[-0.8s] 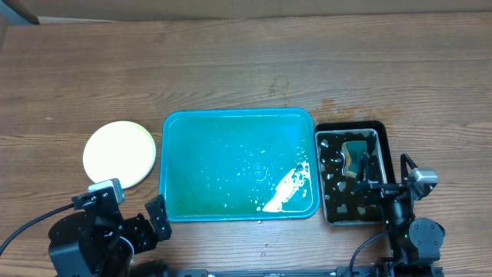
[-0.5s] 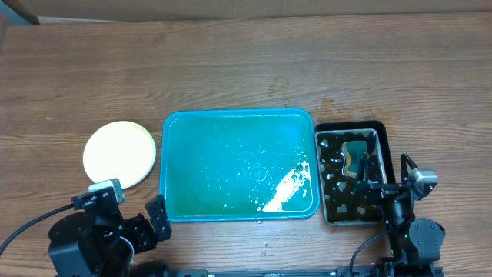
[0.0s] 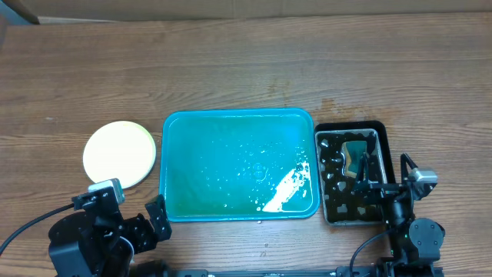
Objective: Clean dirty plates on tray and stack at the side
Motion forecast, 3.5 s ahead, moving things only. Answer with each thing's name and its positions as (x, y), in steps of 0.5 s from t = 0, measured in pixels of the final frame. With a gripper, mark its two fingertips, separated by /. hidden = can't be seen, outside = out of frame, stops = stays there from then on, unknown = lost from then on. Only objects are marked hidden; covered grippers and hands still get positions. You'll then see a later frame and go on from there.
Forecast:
robot's left gripper: (117, 211)/(161, 198) (119, 194)/(163, 185) (139, 176)/(179, 174) (137, 157)/(178, 158) (143, 162)/(182, 163) stops

